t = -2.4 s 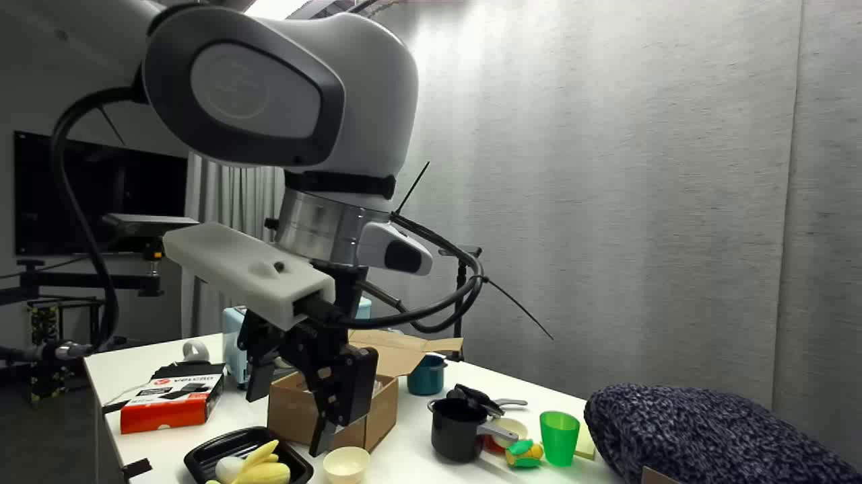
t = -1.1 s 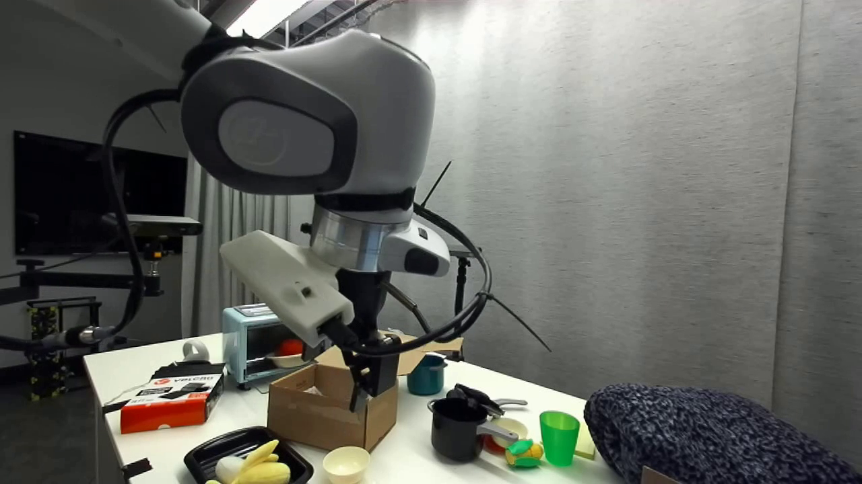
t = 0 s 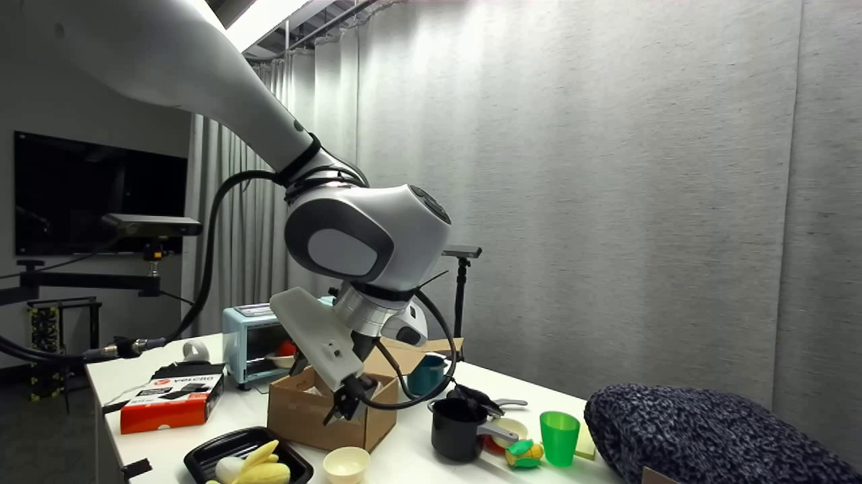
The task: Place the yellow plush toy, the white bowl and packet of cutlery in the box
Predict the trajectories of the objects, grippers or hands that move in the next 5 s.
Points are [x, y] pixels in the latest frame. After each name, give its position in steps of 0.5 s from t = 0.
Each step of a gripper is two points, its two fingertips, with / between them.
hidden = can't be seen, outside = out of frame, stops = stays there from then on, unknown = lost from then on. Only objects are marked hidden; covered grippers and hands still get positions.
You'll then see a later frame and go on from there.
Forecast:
yellow plush toy: [253, 468] [253, 468] [253, 468] [253, 468] [253, 468] [257, 465] [266, 458] [274, 448] [286, 391] [330, 363] [344, 358]
gripper: [327, 422]/[296, 377] [336, 432]/[305, 388] [294, 447]/[268, 403] [257, 471]/[232, 426] outside/[227, 454] outside/[235, 456] [255, 482]/[240, 469] [277, 443]/[275, 441] [286, 387]/[283, 385] [339, 349]/[337, 347] [354, 354]/[352, 353]

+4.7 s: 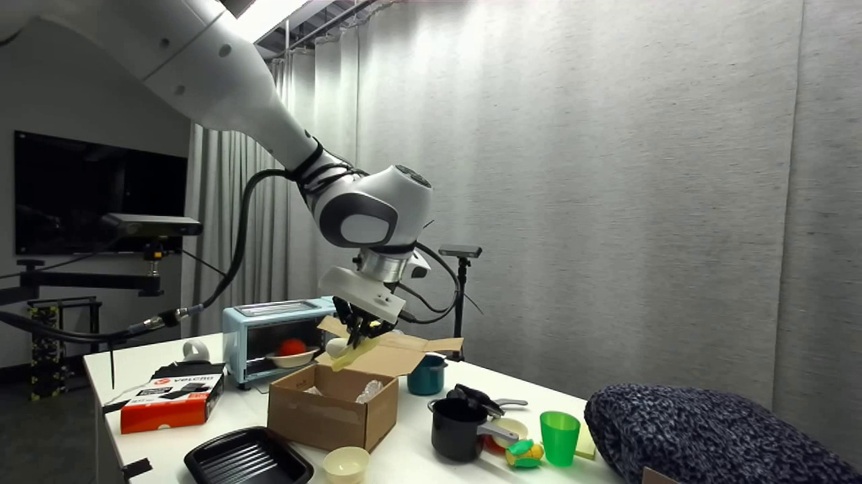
yellow plush toy: [350, 350] [340, 366] [343, 393] [343, 393] [343, 393] [343, 393] [343, 393] hidden hidden hidden [343, 393]
gripper: [354, 346]/[352, 345] [346, 362]/[343, 360] [350, 376]/[329, 363] [364, 396]/[328, 372] [366, 421]/[328, 391] [381, 438]/[344, 402] [375, 461]/[347, 418] [367, 483]/[342, 438] [369, 483]/[345, 442] [367, 483]/[352, 460] [364, 467]/[363, 466]

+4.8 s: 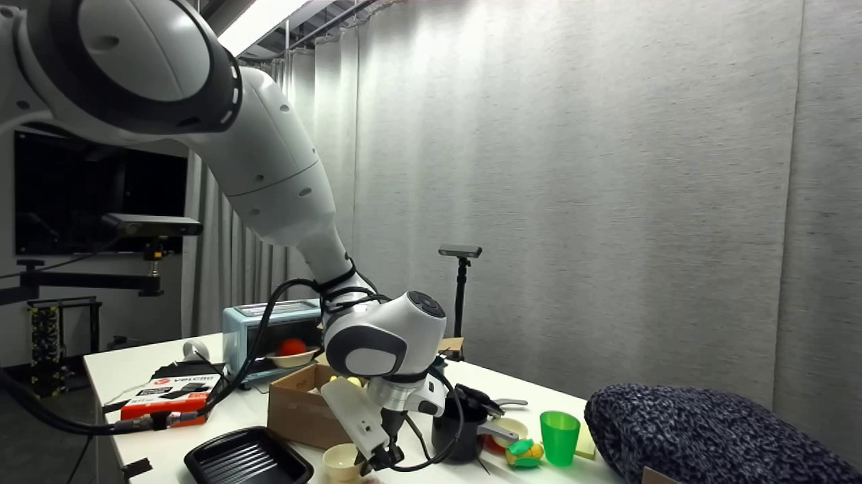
white bowl: [345, 464] [354, 442] [345, 392] [357, 348] [356, 384] [354, 393] [353, 394] [353, 394] hidden hidden hidden
gripper: [364, 473]/[358, 464] [362, 460]/[361, 459] [355, 410]/[354, 409] [375, 359]/[373, 358] [370, 374]/[367, 372] [379, 398]/[358, 380] [379, 390]/[348, 362] [360, 403]/[326, 371] [342, 454]/[310, 418] [346, 482]/[317, 446] outside/[311, 470]

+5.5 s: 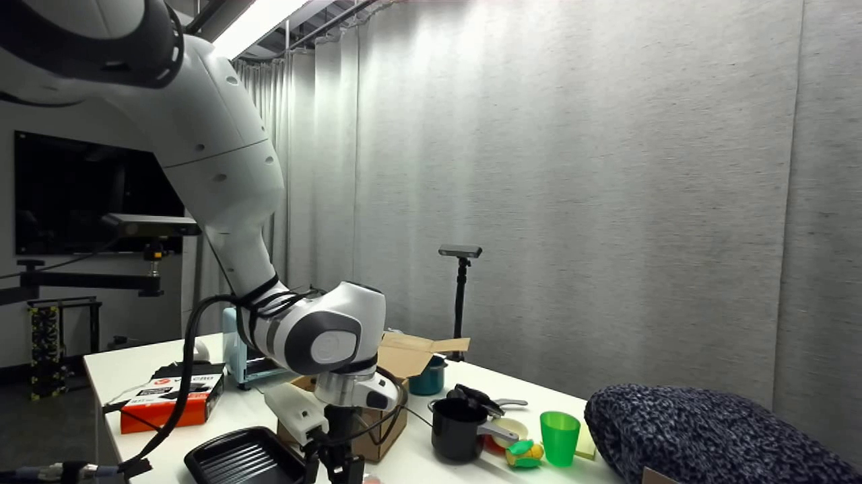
packet of pink cutlery: [365, 483] hidden hidden hidden hidden [369, 422] [366, 395] [361, 354] [352, 371] [347, 389] [347, 389]
gripper: outside/[310, 483] outside outside outside outside [360, 467]/[357, 464] [372, 370]/[369, 368] [365, 351]/[362, 349] [358, 367]/[352, 363] [353, 388]/[330, 368] [369, 394]/[336, 365]

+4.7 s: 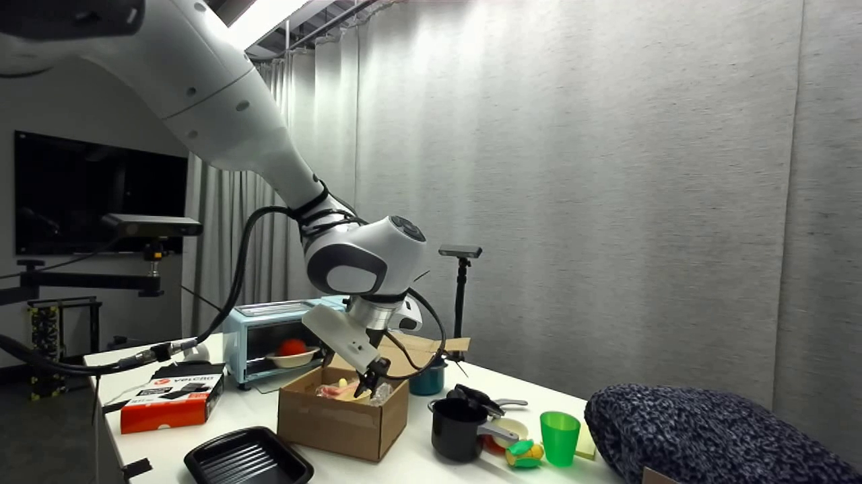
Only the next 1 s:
gripper: [356, 394]/[327, 368] [369, 399]/[334, 368] [374, 409]/[340, 374]

